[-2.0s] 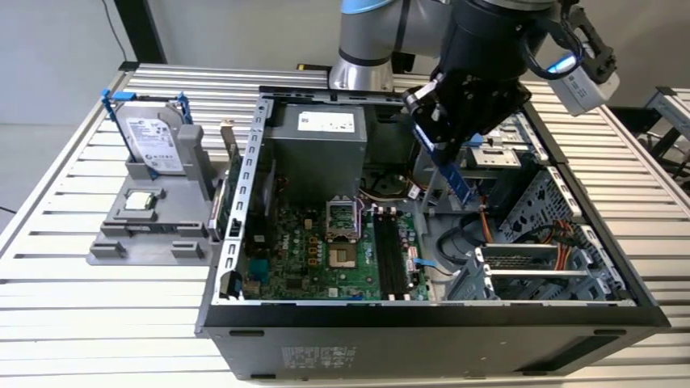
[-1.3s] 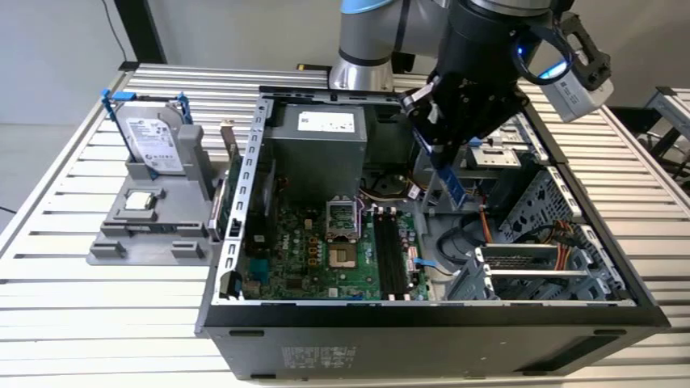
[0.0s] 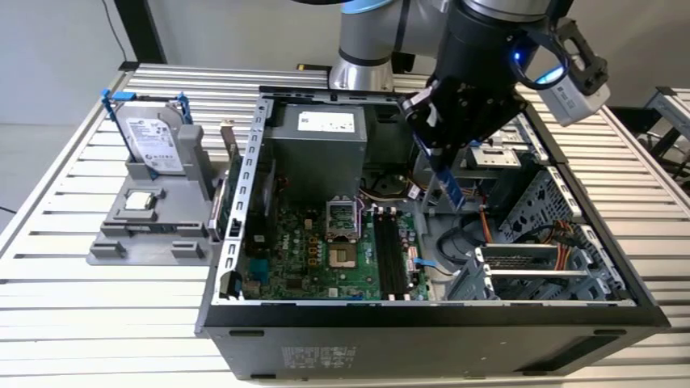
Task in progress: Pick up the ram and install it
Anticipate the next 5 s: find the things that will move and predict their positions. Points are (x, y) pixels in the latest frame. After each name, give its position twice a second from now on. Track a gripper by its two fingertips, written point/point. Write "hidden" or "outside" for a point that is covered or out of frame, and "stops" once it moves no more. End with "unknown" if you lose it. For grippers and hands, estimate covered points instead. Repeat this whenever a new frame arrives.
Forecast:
blue RAM stick: (440, 170) (439, 172) (439, 173) (439, 175) (438, 176) (438, 177) (438, 179) (438, 179) (437, 181) (437, 185) (436, 188)
gripper: (440, 164)/(440, 164) (439, 165)/(439, 165) (439, 166)/(439, 166) (438, 167)/(438, 167) (438, 168)/(438, 168) (438, 170)/(438, 170) (437, 171)/(437, 171) (437, 172)/(437, 172) (436, 173)/(436, 173) (435, 177)/(435, 177) (434, 181)/(434, 181)

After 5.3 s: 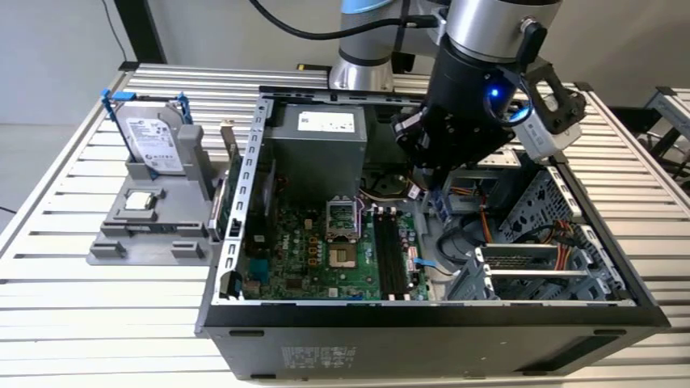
blue RAM stick: (436, 190) (434, 193) (432, 196) (430, 200) (428, 203) (426, 206) (424, 209) (422, 212) (420, 215) (419, 218) (418, 221)
gripper: (433, 183)/(433, 183) (432, 186)/(432, 186) (431, 189)/(431, 189) (429, 192)/(429, 192) (427, 196)/(427, 196) (423, 199)/(423, 199) (423, 203)/(423, 203) (421, 207)/(421, 207) (419, 211)/(419, 211) (417, 215)/(417, 215) (416, 219)/(416, 219)

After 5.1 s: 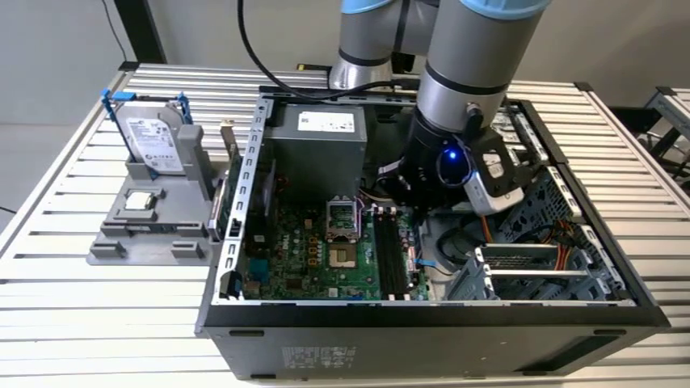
blue RAM stick: (417, 222) (416, 224) (415, 226) (414, 227) (414, 230) (413, 232) (413, 234) (413, 236) (410, 239) stops
gripper: (416, 220)/(416, 220) (415, 221)/(415, 221) (414, 223)/(414, 223) (413, 227)/(413, 227) (411, 230)/(411, 230) (411, 232)/(411, 232) (412, 233)/(412, 233) (412, 238)/(412, 238) (408, 242)/(408, 242) stops

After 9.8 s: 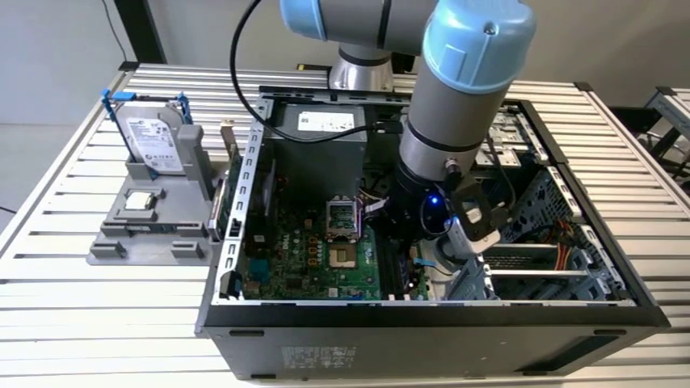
gripper: (402, 250)/(400, 250) (435, 242)/(374, 241) (439, 232)/(376, 231) (440, 228)/(378, 227) (407, 233)/(407, 233) stops

